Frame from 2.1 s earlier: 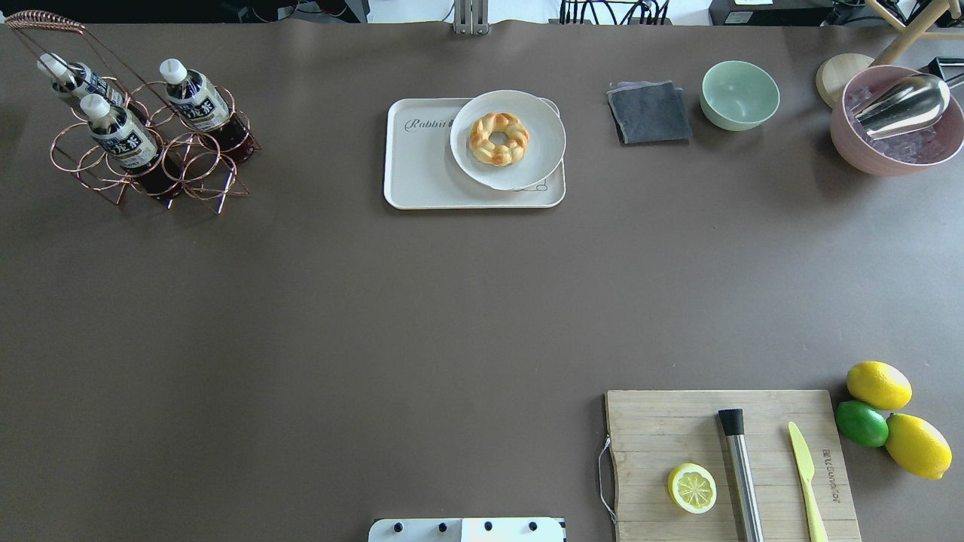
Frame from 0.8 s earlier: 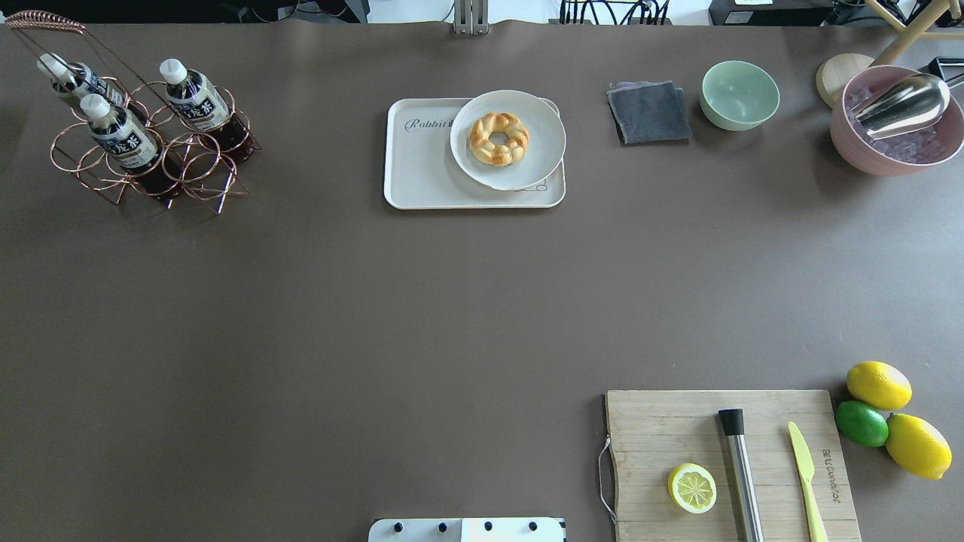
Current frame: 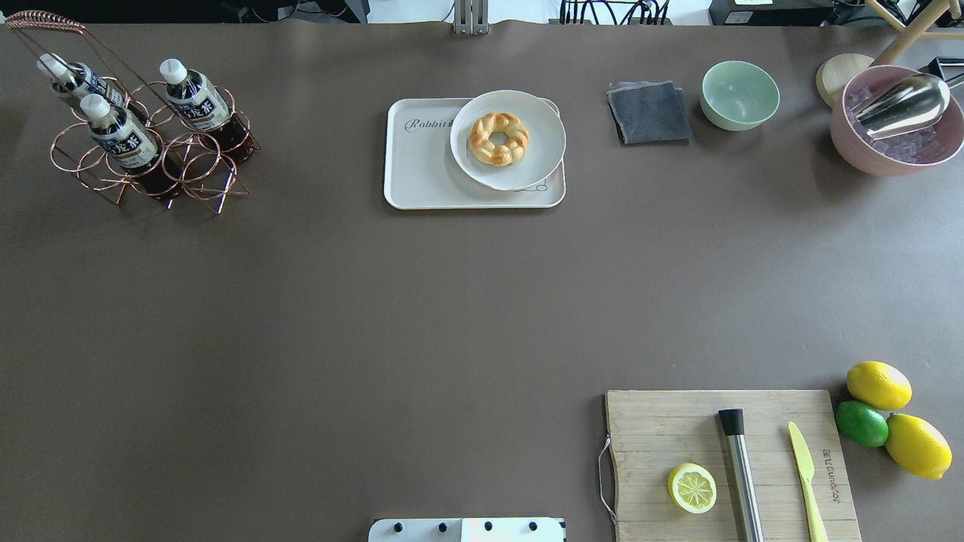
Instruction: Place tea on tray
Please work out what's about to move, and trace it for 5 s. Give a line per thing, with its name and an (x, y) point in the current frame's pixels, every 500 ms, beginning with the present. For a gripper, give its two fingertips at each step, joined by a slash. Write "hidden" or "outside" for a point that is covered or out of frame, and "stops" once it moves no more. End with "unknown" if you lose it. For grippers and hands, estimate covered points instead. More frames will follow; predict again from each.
dark tea bottle with white cap: (133, 148) (133, 148) (133, 148) (133, 148) (133, 148) (133, 148) (133, 148) (132, 147) (131, 143) (123, 129) (77, 104)
robot's left gripper: outside outside outside (15, 90)/(79, 106) (87, 89)/(141, 100) (92, 94)/(138, 104) (72, 93)/(114, 104) (81, 93)/(115, 102) (90, 96)/(110, 101) (73, 67)/(95, 71) (5, 25)/(31, 31)

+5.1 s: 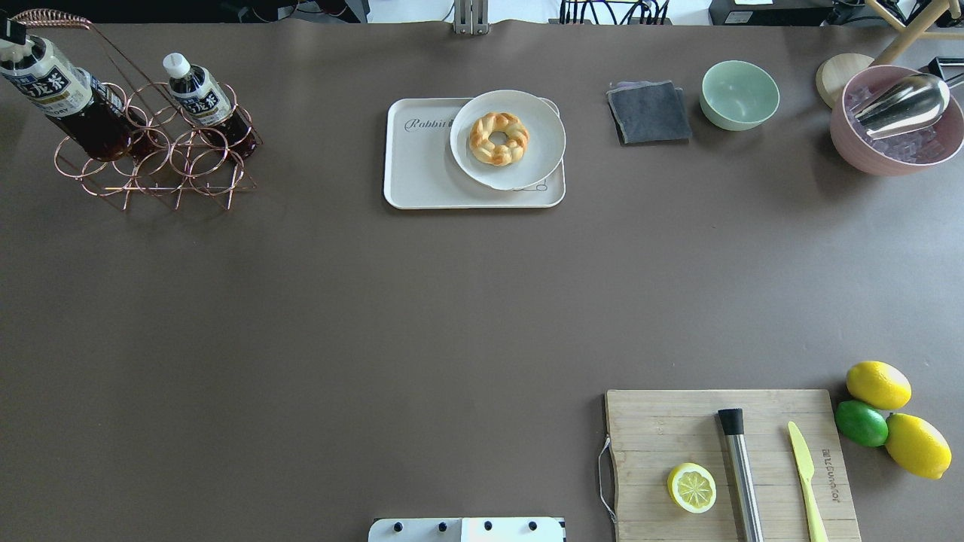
dark tea bottle with white cap: (69, 99) (123, 131) (267, 177) (403, 230) (458, 268) (476, 285) stops
robot's left gripper: outside/(23, 29) (49, 62)/(79, 64) (233, 97)/(262, 103) (393, 169)/(418, 175) (455, 211)/(478, 218) (469, 226)/(492, 234) (457, 222)/(503, 237) (428, 205)/(488, 222) (281, 142)/(343, 162) (74, 126)/(142, 145) outside

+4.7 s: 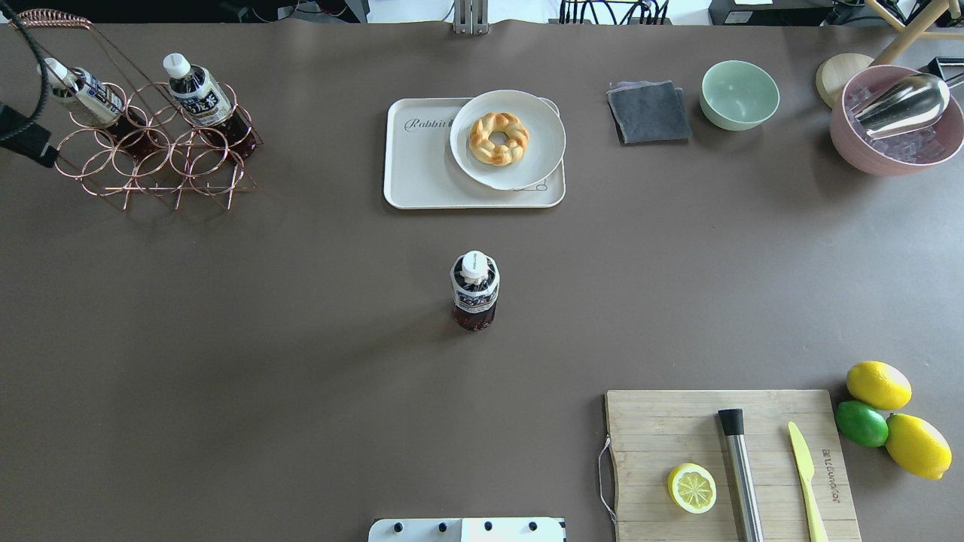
robot's left gripper: outside/(63, 153) outside outside outside outside outside stops
robot's right gripper: outside outside outside outside (936, 183)/outside (793, 196)/(844, 176) (651, 240)/(711, 234) (535, 274)/(601, 272) (457, 279)/(521, 276) (440, 277)/(497, 275) (449, 274)/(497, 271)

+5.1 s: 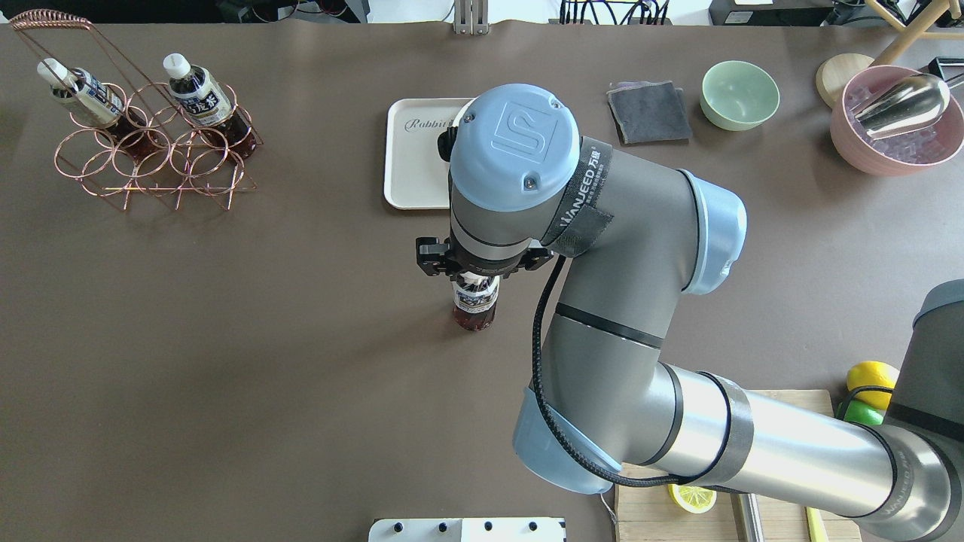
dark tea bottle with white cap: (474, 291) (474, 291) (472, 289) (471, 256) (452, 169) hidden hidden (417, 105) stops
robot's right gripper: (449, 274)/(498, 271) (450, 271)/(494, 268) (444, 263)/(478, 261) (453, 231)/(479, 230) (422, 120)/(447, 121) (392, 57)/(414, 60) (392, 56)/(417, 61) (378, 43)/(425, 54) (494, 56)/(546, 64) (743, 98)/(795, 97) outside

